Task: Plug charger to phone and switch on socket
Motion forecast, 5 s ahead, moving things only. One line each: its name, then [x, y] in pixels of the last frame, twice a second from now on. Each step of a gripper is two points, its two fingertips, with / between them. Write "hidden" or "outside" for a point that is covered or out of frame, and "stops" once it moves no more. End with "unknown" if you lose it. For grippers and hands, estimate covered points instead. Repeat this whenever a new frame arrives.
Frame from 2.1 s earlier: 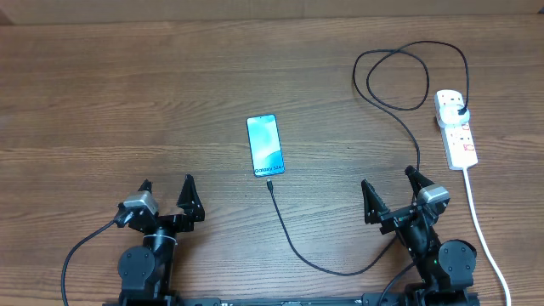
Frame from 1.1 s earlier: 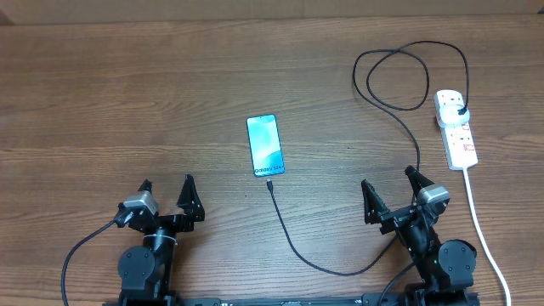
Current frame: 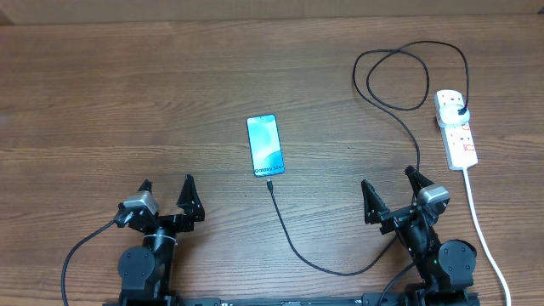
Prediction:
robot's left gripper: [149, 181]/[189, 177] [169, 183]/[207, 185] [178, 165]/[216, 165] [216, 134]/[257, 134] [232, 131]/[274, 133] [250, 125]/[290, 125] [244, 131]/[286, 122] [248, 138]/[286, 133] [243, 140]/[280, 133] [244, 138]/[281, 131] [246, 148]/[282, 143]

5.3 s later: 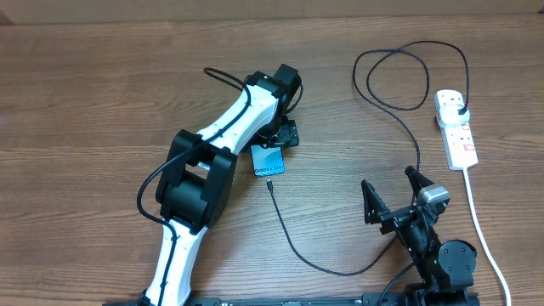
blue-screen Galaxy phone: [265, 145] [266, 145] [267, 145] [267, 145] [267, 146] [267, 148] [266, 136] [269, 123] [266, 115] [262, 108] [257, 102]
robot's left gripper: [246, 148]/[282, 143] [248, 150]/[284, 145] [249, 151]/[281, 146] [251, 150]/[280, 146] [252, 150]/[279, 146] [251, 151]/[279, 147] [251, 144]/[278, 140] [255, 121]/[286, 116] [248, 128]/[276, 115] [256, 119]/[278, 96] [254, 112]/[271, 85]

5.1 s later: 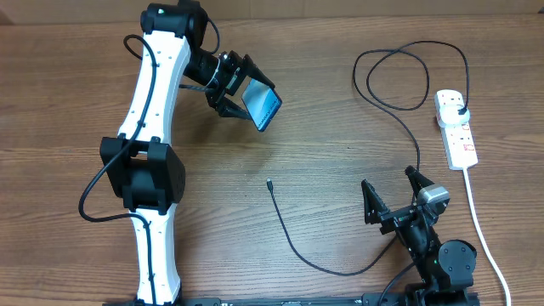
blue-screen Galaxy phone: [256, 100] [256, 100] [254, 106] [261, 114] [275, 116] [277, 116] [281, 112] stops
robot's left gripper: [254, 112]/[272, 85] [254, 112]/[272, 85] [251, 118]/[272, 94] [251, 130]/[276, 112] [266, 126]/[292, 108] [268, 126]/[293, 107] [275, 124]/[299, 104] stops
robot's right gripper: [366, 182]/[406, 168] [365, 182]/[405, 168] [364, 183]/[381, 179] [354, 194]/[360, 192] [350, 190]/[358, 190] [337, 151]/[354, 156] [294, 136]/[315, 144] [288, 109]/[304, 117] [293, 114]/[301, 119] [294, 119]/[299, 121] [293, 121]/[295, 122]

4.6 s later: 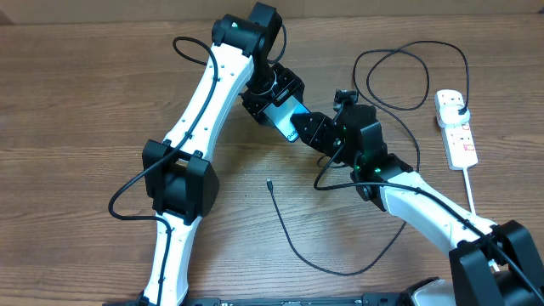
blue-screen Galaxy phone: [282, 110] [282, 110] [277, 116] [291, 109] [308, 103] [305, 104] [299, 103] [292, 101] [283, 97] [276, 94] [272, 91]
robot's left gripper: [276, 122]/[298, 101] [276, 123]/[298, 101] [275, 122]/[301, 97] [265, 115]/[299, 89] [228, 104]/[273, 86] [232, 121]/[279, 110] [240, 112]/[271, 97] [261, 120]/[278, 100] [265, 105]/[276, 80] [269, 91]/[273, 73] [272, 87]/[275, 70]
robot's right gripper: [294, 119]/[298, 121] [293, 121]/[295, 122] [291, 125]/[291, 125] [307, 116]/[307, 116] [320, 112]/[320, 112] [320, 120]/[321, 120] [321, 119]/[321, 119] [310, 111]/[310, 111] [290, 109]/[290, 109] [289, 104]/[289, 104] [283, 103]/[283, 103]

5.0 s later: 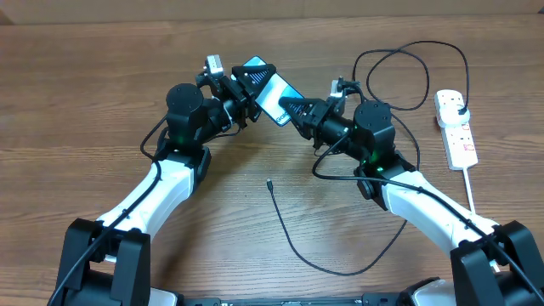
blue-screen Galaxy phone: [272, 91] [268, 89] [265, 87] [261, 89] [247, 99] [236, 107] [239, 115] stops
robot's left gripper: [272, 87]/[275, 70] [272, 85]/[274, 76] [272, 82]/[272, 81] [271, 86]/[271, 85] [247, 91]/[247, 90] [241, 106]/[241, 105] [242, 111]/[242, 110] stops
robot's right gripper: [283, 103]/[283, 103] [282, 102]/[282, 102] [282, 101]/[282, 101] [277, 97]/[281, 109] [283, 105]/[291, 115] [286, 147]/[308, 151] [269, 188]/[300, 177] [266, 189]/[290, 176] [262, 200]/[283, 187] [262, 197]/[279, 186] [267, 195]/[281, 186]

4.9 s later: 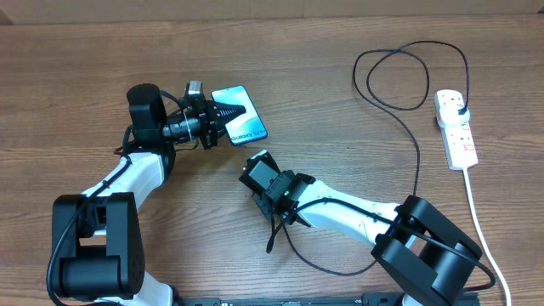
blue-screen Galaxy phone: [239, 115] [239, 115] [239, 115] [239, 115] [238, 113] [247, 115] [256, 118] [262, 119] stops
black charger cable plug: hidden hidden hidden hidden [281, 170] [285, 174] [284, 175] [278, 171] [275, 165] [276, 161] [276, 159]
robot's left gripper: [242, 111]/[242, 110] [242, 111]/[242, 110] [242, 111]/[242, 110] [242, 111]/[242, 110] [241, 109]/[241, 108] [244, 110]/[244, 109] [263, 114]/[263, 114] stops
robot's right gripper: [267, 195]/[281, 186] [268, 196]/[278, 188] [269, 194]/[273, 191] [277, 195]/[277, 195] [287, 188]/[287, 188] [290, 184]/[290, 184] [290, 190]/[290, 190] [283, 180]/[283, 180] [281, 175]/[281, 175] [281, 170]/[281, 170] [281, 168]/[281, 168]

